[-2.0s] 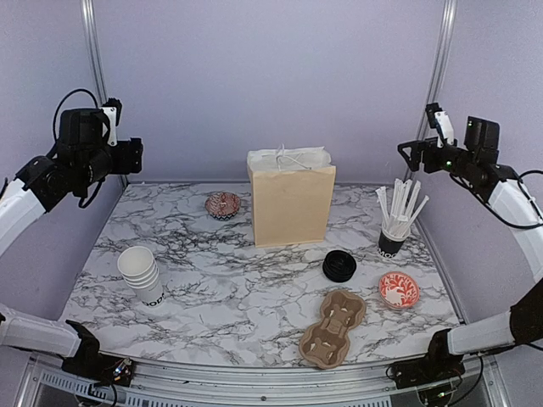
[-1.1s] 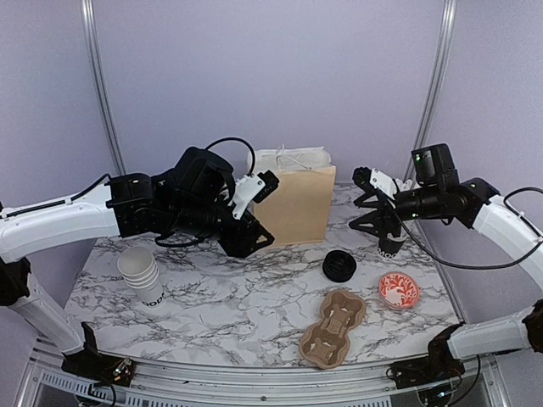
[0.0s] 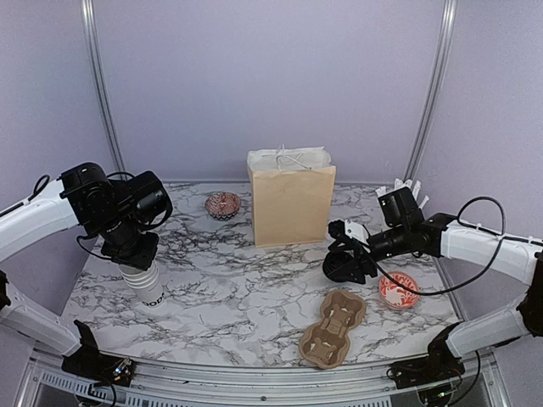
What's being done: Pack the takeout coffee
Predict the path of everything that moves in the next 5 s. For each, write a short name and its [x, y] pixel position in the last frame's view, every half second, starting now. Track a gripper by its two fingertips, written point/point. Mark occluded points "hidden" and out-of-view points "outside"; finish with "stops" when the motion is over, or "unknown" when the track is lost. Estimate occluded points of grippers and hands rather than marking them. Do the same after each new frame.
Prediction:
white paper cup: [141, 271] [141, 271] [140, 271] [140, 247] [142, 238] [163, 243] [195, 255] [227, 267] [252, 287] [254, 293] [254, 293]
stack of white paper cups: [143, 279] [143, 279] [143, 279] [143, 255] [147, 247] stops
robot's left gripper: [136, 261]/[149, 264] [143, 261]/[153, 263] [150, 265]/[150, 265] [150, 240]/[150, 241] [153, 224]/[153, 224] [149, 214]/[150, 214] [146, 189]/[146, 189] [234, 251]/[235, 251] [260, 292]/[261, 293] [259, 292]/[267, 308] [260, 283]/[270, 301]
robot's right gripper: [330, 276]/[330, 250] [332, 271]/[333, 245] [332, 271]/[334, 244] [331, 272]/[333, 246] [332, 272]/[334, 246] [332, 272]/[334, 246] [332, 272]/[334, 246] [347, 254]/[353, 232] [350, 274]/[354, 260] [342, 278]/[344, 263] [337, 275]/[339, 265]

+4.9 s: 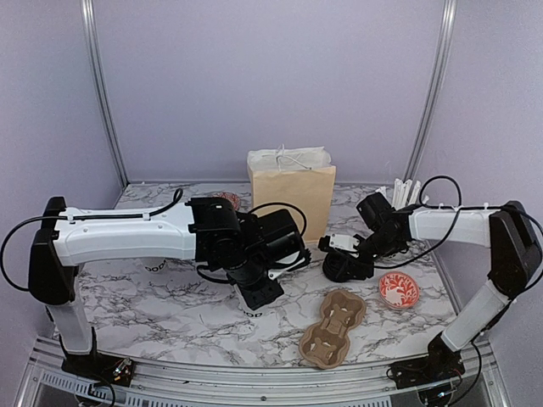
black cup lid: [339, 263] [339, 263] [337, 261] [333, 241] [322, 189] [320, 180] [324, 183] [327, 182] [327, 182] [320, 171] [358, 173]
robot's left gripper: [261, 284]/[271, 302] [259, 286]/[269, 303] [257, 286]/[267, 303] [255, 258]/[271, 281] [254, 206]/[280, 240] [293, 175]/[321, 209] [304, 170]/[331, 203] [312, 175]/[332, 202] [312, 175]/[332, 204] [307, 183]/[325, 209] [252, 217]/[269, 237]
robot's right gripper: [339, 278]/[340, 266] [337, 276]/[338, 268] [335, 273]/[336, 270] [332, 258]/[332, 256] [323, 198]/[322, 197] [329, 195]/[328, 193] [334, 195]/[332, 194] [336, 196]/[334, 194] [336, 197]/[334, 195] [346, 197]/[335, 187] [341, 238]/[338, 224]

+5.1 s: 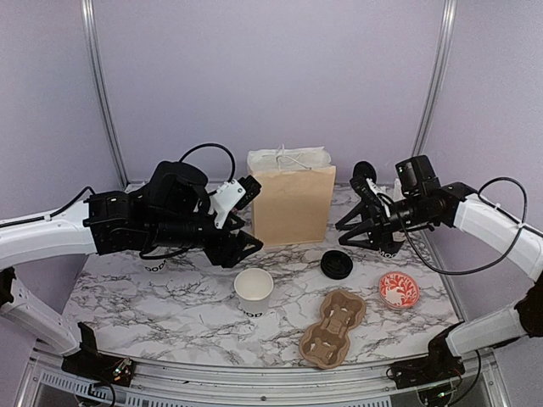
black cup lid: [364, 174] [369, 218] [342, 230] [339, 233] [339, 233] [339, 233] [339, 233] [339, 233] [339, 233] [338, 233] [326, 233]
brown paper bag: [291, 198] [291, 198] [291, 198] [291, 198] [289, 196] [288, 192] [287, 190] stops
robot's left gripper: [243, 225]/[260, 245] [228, 225]/[249, 246] [229, 225]/[251, 247] [229, 228]/[252, 250] [225, 235]/[248, 257] [221, 242]/[243, 263] stops
robot's right gripper: [340, 240]/[337, 227] [346, 213]/[347, 202] [349, 242]/[350, 233] [339, 250]/[341, 244] [329, 234]/[332, 229] [321, 231]/[326, 224] [330, 234]/[342, 221] [330, 235]/[348, 219] [330, 237]/[346, 225] [330, 236]/[343, 226] [318, 237]/[329, 226]

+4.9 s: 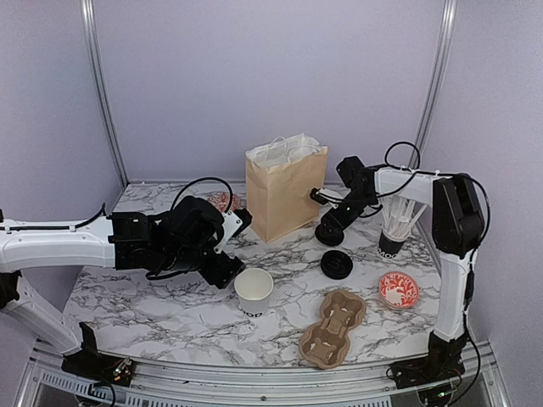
black cup lid: [329, 234] [305, 225] [259, 264] [255, 271] [255, 276] [253, 282] stops
robot's left gripper: [220, 245]/[243, 268] [197, 228]/[224, 249] [171, 218]/[201, 234] [166, 224]/[196, 239] [166, 227]/[195, 242] [165, 229]/[195, 245] [165, 230]/[195, 246] [166, 232]/[196, 249] [172, 237]/[201, 244] [203, 274]/[224, 267] [222, 285]/[242, 276]
robot's right gripper: [322, 235]/[334, 225] [302, 229]/[308, 213] [262, 268]/[259, 246] [255, 278]/[251, 256] [255, 283]/[251, 261] [254, 288]/[250, 267] [250, 294]/[246, 271] [250, 298]/[246, 269] [251, 295]/[246, 260] [281, 251]/[288, 231] [275, 271]/[278, 260]

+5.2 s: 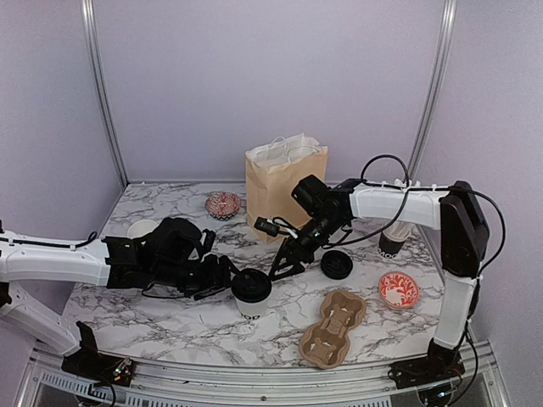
robot's left gripper: [224, 288]/[244, 279] [228, 290]/[241, 285] [232, 287]/[245, 283] [234, 287]/[245, 284] [234, 283]/[247, 280] [224, 267]/[249, 269] [195, 201]/[228, 223] [226, 254]/[245, 289] [237, 263]/[255, 299] [236, 264]/[254, 295] [236, 268]/[253, 294]
robot's right gripper: [271, 279]/[274, 269] [266, 287]/[270, 280] [269, 288]/[270, 284] [266, 291]/[267, 288] [265, 291]/[267, 288] [268, 287]/[270, 277] [305, 249]/[304, 224] [334, 282]/[332, 255] [334, 296]/[332, 268] stops

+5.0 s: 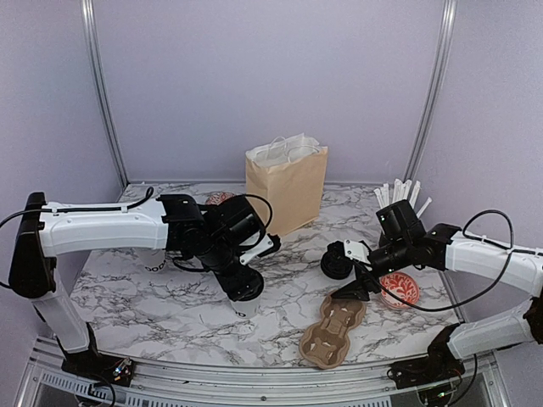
white paper cup: [244, 295] [230, 269] [226, 248] [239, 249] [249, 249] hidden [272, 294] [299, 319] [298, 317] [293, 312] [279, 283]
black cup lid: [244, 284] [226, 256] [219, 233] hidden hidden hidden [281, 279] [310, 306] [309, 306] [304, 301] [293, 268]
robot's left gripper: [236, 267]/[252, 293] [205, 221]/[226, 237] [195, 226]/[222, 236] [211, 242]/[240, 238] [236, 257]/[264, 254] [229, 258]/[254, 261] [229, 267]/[255, 282] [282, 309]/[308, 333] [268, 321]/[294, 340] [269, 320]/[286, 337] [263, 283]/[279, 304]
robot's right gripper: [333, 295]/[330, 266] [332, 296]/[330, 268] [331, 296]/[330, 268] [331, 297]/[329, 269] [332, 296]/[330, 268] [330, 283]/[328, 255] [308, 244]/[306, 220] [316, 253]/[317, 228] [316, 255]/[317, 230] [319, 254]/[319, 230] [319, 240]/[312, 219]

